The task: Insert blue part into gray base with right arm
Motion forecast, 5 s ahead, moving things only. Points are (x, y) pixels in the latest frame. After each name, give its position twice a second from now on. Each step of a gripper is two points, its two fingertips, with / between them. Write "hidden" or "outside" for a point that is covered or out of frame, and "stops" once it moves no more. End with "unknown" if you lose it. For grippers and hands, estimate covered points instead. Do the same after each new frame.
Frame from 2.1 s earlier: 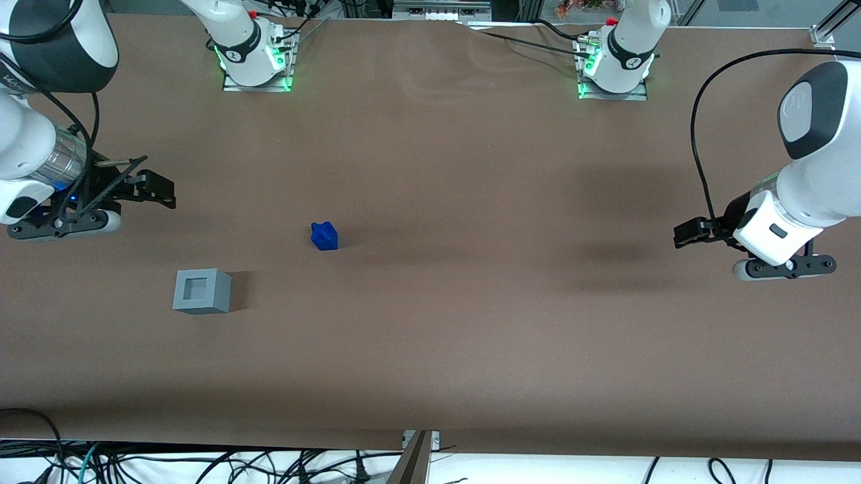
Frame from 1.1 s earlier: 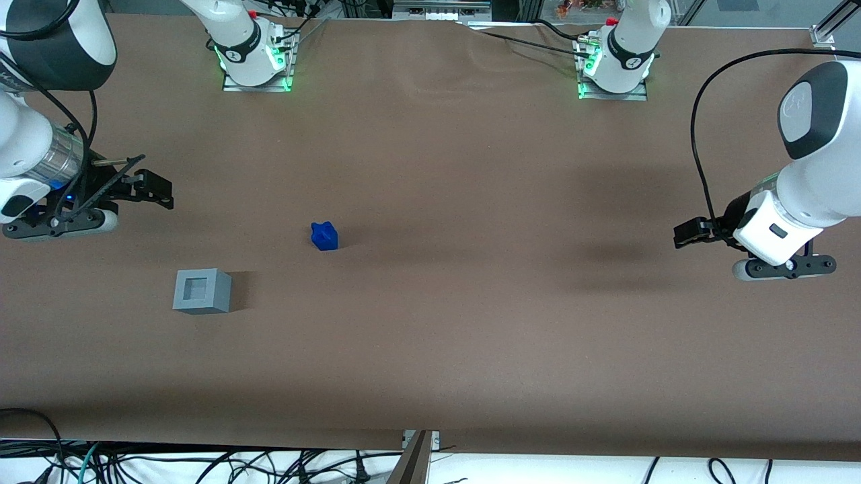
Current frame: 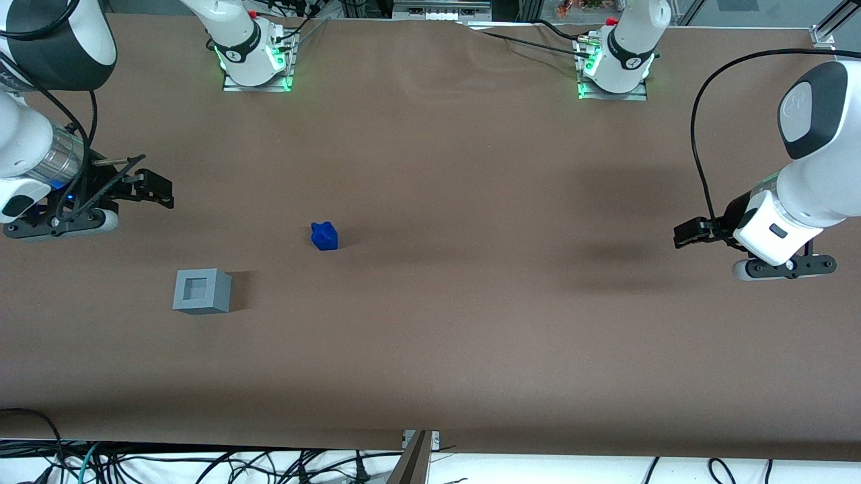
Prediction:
blue part: (324, 237) (324, 237) (324, 237) (324, 237) (324, 237) (324, 237) (324, 237) (288, 244) (226, 261) (184, 277) (183, 282)
gripper: (119, 210)/(170, 204) (133, 209)/(182, 201) (207, 216)/(253, 213) (272, 231)/(310, 231) (297, 238)/(331, 239) (301, 236)/(335, 238) (309, 236)/(332, 238) (283, 244)/(303, 244) (187, 266)/(209, 261) (168, 282)/(189, 277) (166, 284)/(186, 281)

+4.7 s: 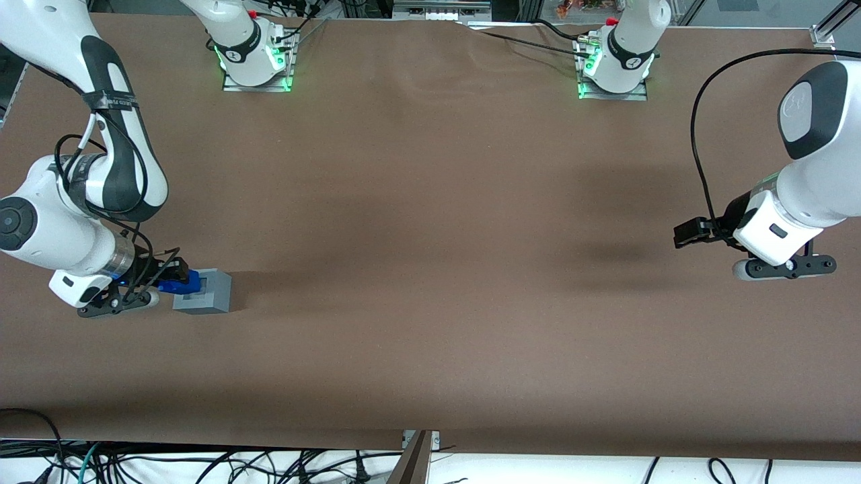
gripper: (165, 284)/(186, 280) (166, 284)/(187, 281) (169, 285)/(190, 283) (171, 286)/(192, 285) (173, 289)/(193, 287) (173, 291)/(194, 290) (153, 288)/(193, 285) (105, 231)/(155, 225) (74, 178)/(130, 172) (82, 176)/(137, 169) (82, 175)/(137, 167)

